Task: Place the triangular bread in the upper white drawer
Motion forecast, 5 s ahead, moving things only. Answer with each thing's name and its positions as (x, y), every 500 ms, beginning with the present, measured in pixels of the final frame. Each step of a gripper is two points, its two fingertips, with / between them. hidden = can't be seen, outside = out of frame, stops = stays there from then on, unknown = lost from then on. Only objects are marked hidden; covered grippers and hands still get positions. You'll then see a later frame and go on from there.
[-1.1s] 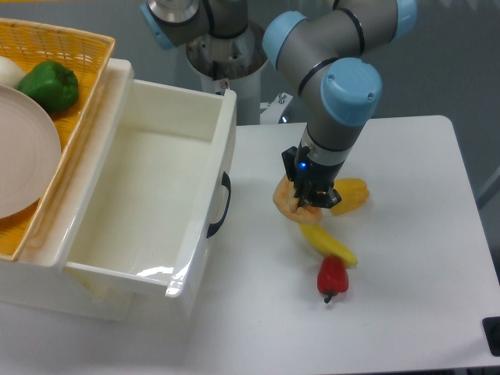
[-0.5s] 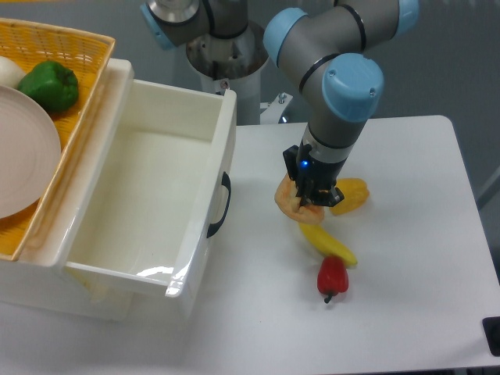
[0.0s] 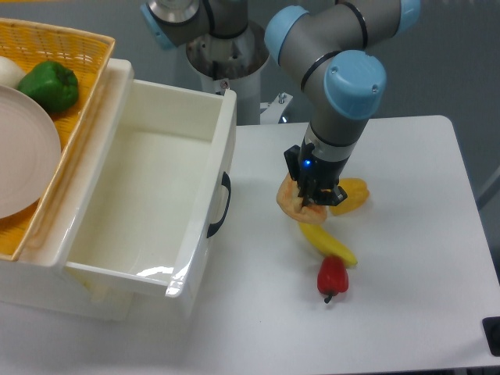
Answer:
triangular bread: (302, 198) (305, 198) (304, 191) (295, 183) (271, 168) (237, 158) (205, 156) (181, 159) (164, 161) (154, 164) (146, 167)
gripper: (306, 200)/(303, 197) (308, 200)/(305, 197) (308, 194)/(305, 191) (300, 188)/(296, 186) (276, 173)/(271, 170) (247, 161)/(242, 158) (209, 161)/(205, 158) (186, 163)/(182, 160) (168, 165)/(163, 161) (158, 167)/(154, 163) (152, 170)/(148, 166)

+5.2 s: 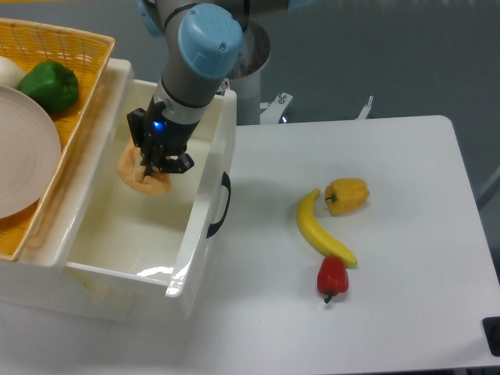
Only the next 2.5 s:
triangular bread: (143, 168) (134, 171) (127, 214) stops
gripper: (149, 172)/(144, 166) (165, 184)/(133, 151) (167, 182)/(134, 148) (177, 174)/(141, 140) (211, 166)/(169, 134) (250, 165)/(207, 139)

